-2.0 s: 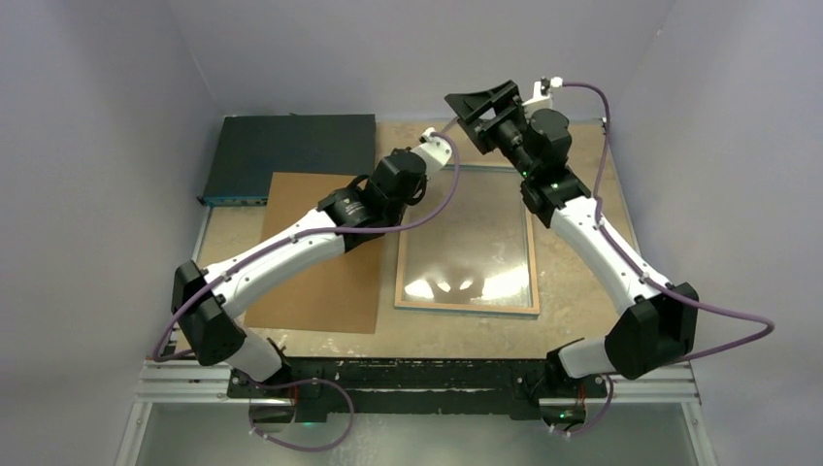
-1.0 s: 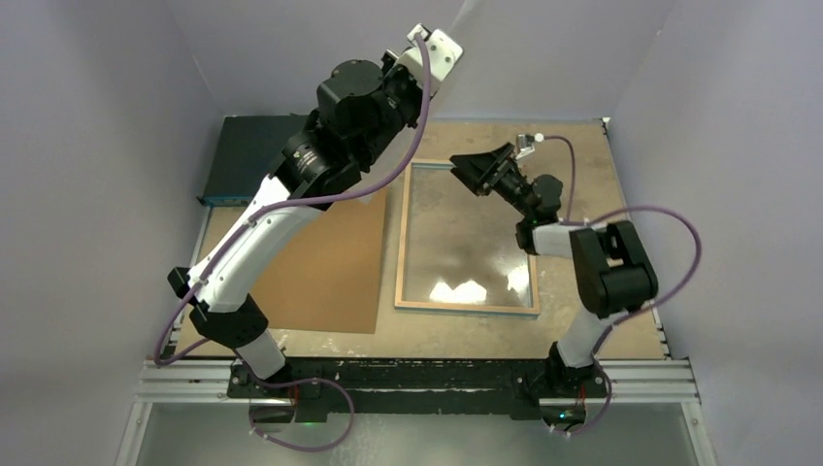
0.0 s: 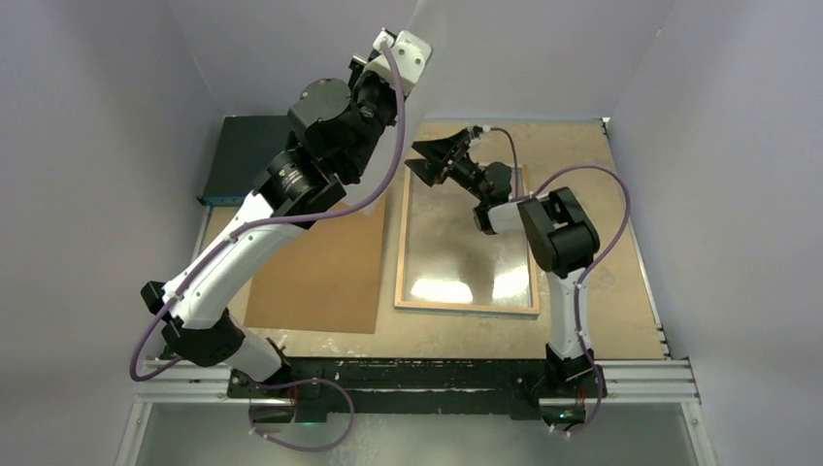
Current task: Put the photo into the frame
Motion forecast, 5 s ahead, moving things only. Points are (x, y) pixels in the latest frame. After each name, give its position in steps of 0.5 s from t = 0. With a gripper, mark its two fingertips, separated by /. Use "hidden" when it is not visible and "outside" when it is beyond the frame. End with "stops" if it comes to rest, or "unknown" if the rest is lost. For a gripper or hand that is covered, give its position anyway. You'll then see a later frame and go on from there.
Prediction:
white photo sheet: (399, 107) (422, 137) (446, 175) (449, 212) (440, 240) (437, 242) (435, 244) (440, 248) stops
robot's left gripper: (390, 59)/(392, 60) (390, 67)/(391, 68) (397, 118)/(399, 119) (408, 166)/(409, 167) (400, 200)/(401, 200) (385, 190)/(386, 190) (389, 214)/(392, 213) (391, 225)/(409, 222) (376, 196)/(404, 200) (344, 178)/(374, 187) (335, 176)/(366, 186)
robot's right gripper: (412, 144)/(406, 160) (421, 144)/(413, 157) (452, 165)/(446, 176) (460, 185)/(475, 198) (493, 197)/(514, 214) (505, 189)/(530, 206) (484, 193)/(512, 204) (448, 233)/(476, 230) (431, 318)/(434, 316) (449, 335)/(452, 333) (462, 318)/(467, 318)

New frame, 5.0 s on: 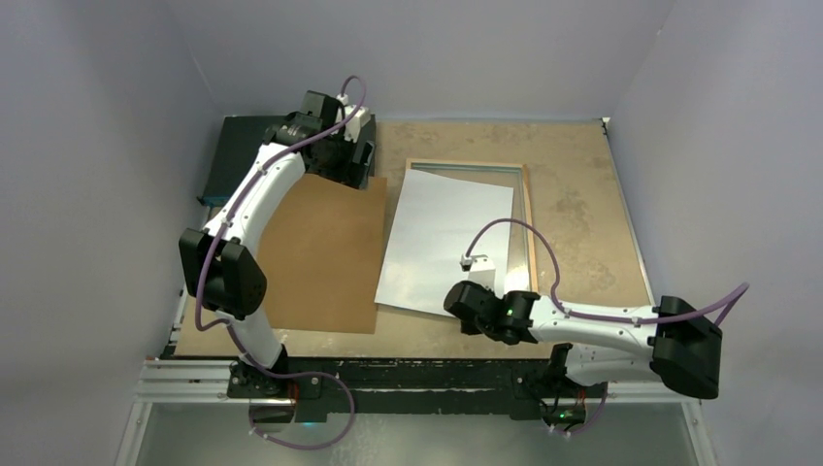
white photo sheet: (446, 246) (447, 245) (448, 244) (449, 243) (449, 243) (450, 241) (453, 239) (458, 236) (463, 236) stops
robot's left gripper: (335, 176)/(366, 186) (335, 178)/(365, 189) (302, 173)/(333, 179) stops
robot's right gripper: (463, 318)/(468, 317) (450, 302)/(468, 300) (378, 310)/(400, 289) (381, 309)/(397, 288) (384, 300)/(399, 283) (377, 308)/(395, 285) (389, 300)/(403, 285) (399, 285)/(407, 278) (413, 283)/(415, 281) (422, 288)/(425, 285) (414, 299)/(432, 279)

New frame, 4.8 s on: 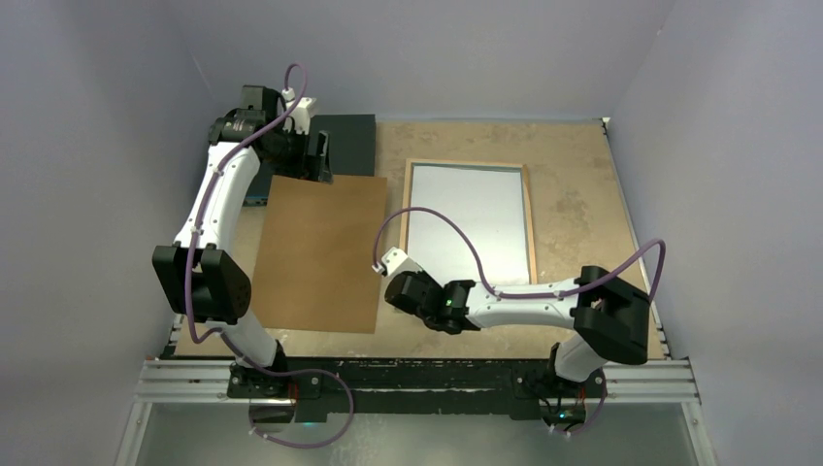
brown backing board: (320, 251) (320, 251) (320, 251) (320, 251) (320, 251) (319, 252) (316, 251) (311, 247) (331, 189) (362, 119) (366, 120)
robot's left gripper: (301, 175)/(332, 180) (301, 176)/(332, 181) (234, 176)/(265, 179) (231, 232)/(257, 234) (240, 238)/(259, 239) (247, 245)/(263, 246) (256, 246)/(263, 246) (257, 241)/(262, 241) (247, 158)/(280, 177) (284, 151)/(306, 194) (302, 164)/(309, 199)
robot's right gripper: (420, 291)/(426, 284) (409, 295)/(432, 272) (348, 205)/(381, 192) (343, 226)/(373, 223) (352, 234)/(382, 233) (354, 239)/(383, 240) (353, 238)/(371, 242) (356, 228)/(356, 228) (356, 180)/(356, 180) (421, 109)/(421, 109) (422, 109)/(422, 109)

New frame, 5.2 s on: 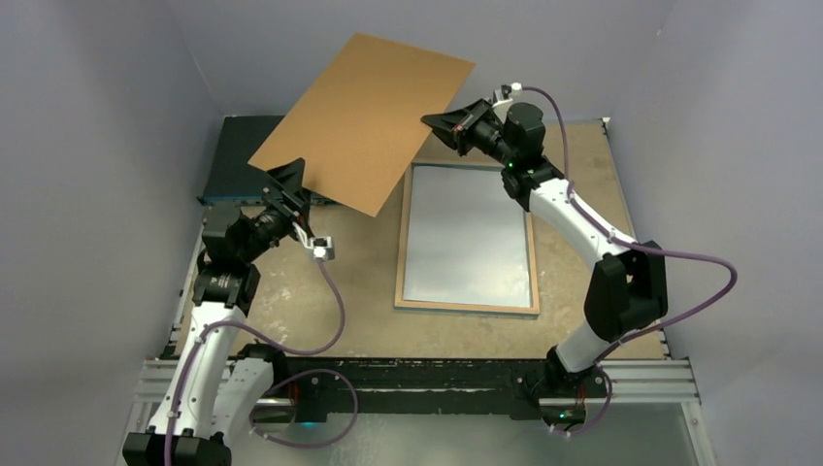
brown backing board: (364, 122) (355, 129) (351, 149) (348, 170) (348, 188) (348, 184) (337, 168) (346, 168) (379, 185) (409, 201) (413, 209)
robot's left gripper: (304, 161)/(310, 187) (309, 170)/(310, 172) (310, 178)/(310, 180) (311, 195)/(311, 197) (311, 203)/(311, 205) (311, 200)/(310, 202) (298, 149)/(307, 169) (197, 26)/(263, 59) (197, 17)/(265, 45) (208, 83)/(256, 97) (267, 173)/(294, 182)
robot's right gripper: (423, 119)/(423, 119) (420, 133)/(420, 133) (412, 148)/(426, 148) (443, 202)/(462, 170) (423, 218)/(438, 183) (403, 209)/(408, 195) (404, 191)/(404, 191) (389, 183)/(389, 183) (413, 174)/(413, 174) (442, 177)/(442, 177) (452, 185)/(452, 185)

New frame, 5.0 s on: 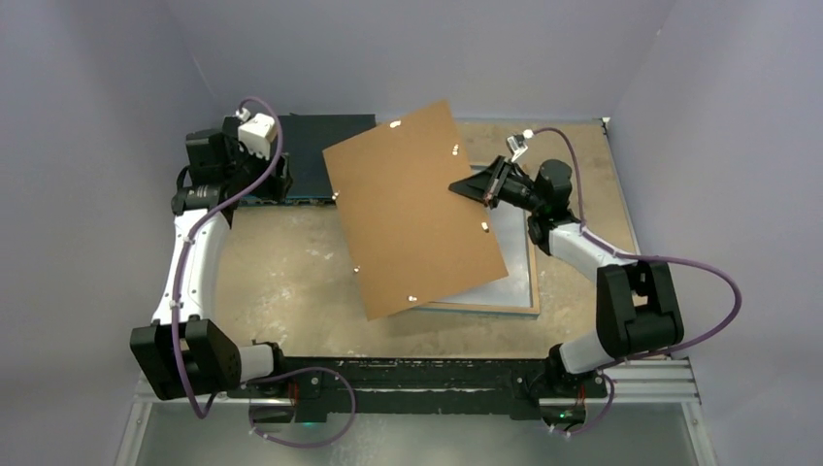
brown backing board: (413, 210) (410, 193) (406, 185) (411, 181) (424, 185) (436, 190) (465, 213) (475, 217) (477, 220) (474, 223) (471, 225)
robot's left gripper: (266, 170)/(293, 180) (290, 176)/(314, 184) (302, 159)/(322, 167) (309, 179)/(331, 189) (301, 182)/(324, 193) (299, 179)/(329, 194) (304, 176)/(332, 191) (312, 177)/(338, 193) stops
robot's right gripper: (451, 185)/(451, 185) (456, 176)/(456, 176) (456, 174)/(456, 174) (455, 163)/(455, 163) (452, 157)/(452, 157) (477, 172)/(477, 172) (513, 206)/(513, 206) (518, 198)/(518, 198) (517, 202)/(517, 202) (516, 204)/(516, 204) (510, 207)/(510, 207)

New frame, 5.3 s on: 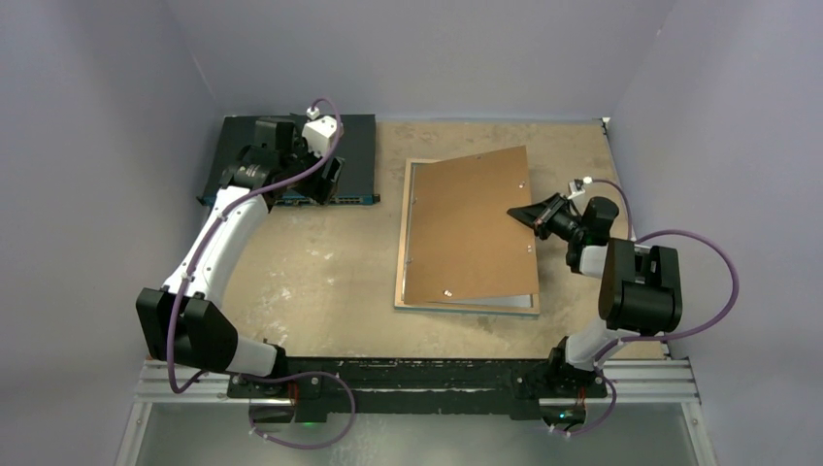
robot's left gripper: (313, 175)/(337, 189) (313, 175)/(337, 190) (314, 176)/(338, 190) (315, 177)/(339, 191) (317, 181)/(339, 195) (317, 182)/(339, 196) (317, 182)/(340, 196) (318, 182)/(340, 196) (330, 186)/(351, 198) (375, 233)/(387, 239) (389, 241)/(395, 244)
robot's right gripper: (509, 210)/(509, 210) (508, 206)/(508, 206) (504, 207)/(504, 207) (502, 209)/(502, 209) (485, 205)/(504, 218) (485, 204)/(512, 213) (491, 203)/(523, 208) (489, 198)/(521, 202) (462, 177)/(489, 184) (450, 200)/(458, 202) (414, 252)/(417, 253)

